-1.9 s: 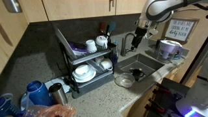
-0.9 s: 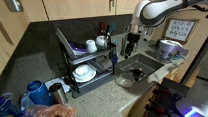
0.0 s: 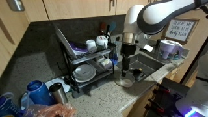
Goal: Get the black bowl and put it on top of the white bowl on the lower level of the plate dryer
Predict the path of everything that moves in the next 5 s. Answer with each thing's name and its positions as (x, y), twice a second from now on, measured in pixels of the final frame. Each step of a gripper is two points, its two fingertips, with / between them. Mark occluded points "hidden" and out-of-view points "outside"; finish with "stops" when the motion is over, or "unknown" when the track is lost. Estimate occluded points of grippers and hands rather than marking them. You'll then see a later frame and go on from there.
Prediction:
gripper: (122, 71)/(123, 76) (120, 77)/(124, 84) (120, 77)/(124, 84) (117, 85)/(121, 93) (115, 98)/(118, 111) (116, 104)/outside (114, 105)/outside (114, 105)/outside (116, 110)/outside outside outside

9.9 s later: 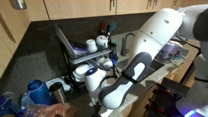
small dark bowl with orange contents: hidden hidden hidden hidden hidden hidden (105, 113) (105, 112) (103, 108) (99, 100) (98, 96)
gripper: outside outside (110, 116)/outside outside outside (112, 114)/(111, 115) (114, 111)/(113, 111) (114, 111)/(114, 111) (111, 108)/(111, 108) (106, 100)/(105, 100) (103, 94)/(103, 93)

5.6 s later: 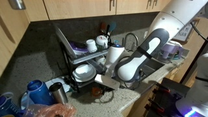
small dark bowl with orange contents: (97, 92) (93, 84) (89, 77) (87, 72) (86, 70) (85, 69) (84, 68) stops
gripper: (103, 93)/(103, 93) (99, 86)/(98, 86) (94, 81)/(94, 81) (91, 76)/(91, 75) (90, 74)/(90, 73) (88, 73)/(88, 72) (87, 72)/(87, 72) stops

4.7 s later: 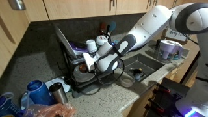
gripper: (86, 72)/(86, 71) (86, 71)/(86, 71) (86, 71)/(86, 71) (85, 72)/(85, 71) (86, 73)/(86, 73) (87, 75)/(86, 72) (87, 75)/(85, 69) (85, 72)/(83, 66) (83, 70)/(83, 69) (80, 75)/(80, 75) (84, 83)/(84, 83)

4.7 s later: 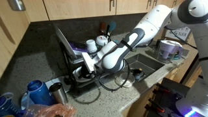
gripper: (80, 78)/(80, 77) (86, 86)/(86, 86) (92, 95)/(92, 95) (101, 101)/(101, 101) (114, 104)/(114, 104) (122, 100)/(122, 100) (122, 99)/(122, 99) (123, 99)/(123, 99) (133, 100)/(133, 100) (135, 94)/(135, 94) (135, 88)/(135, 88)

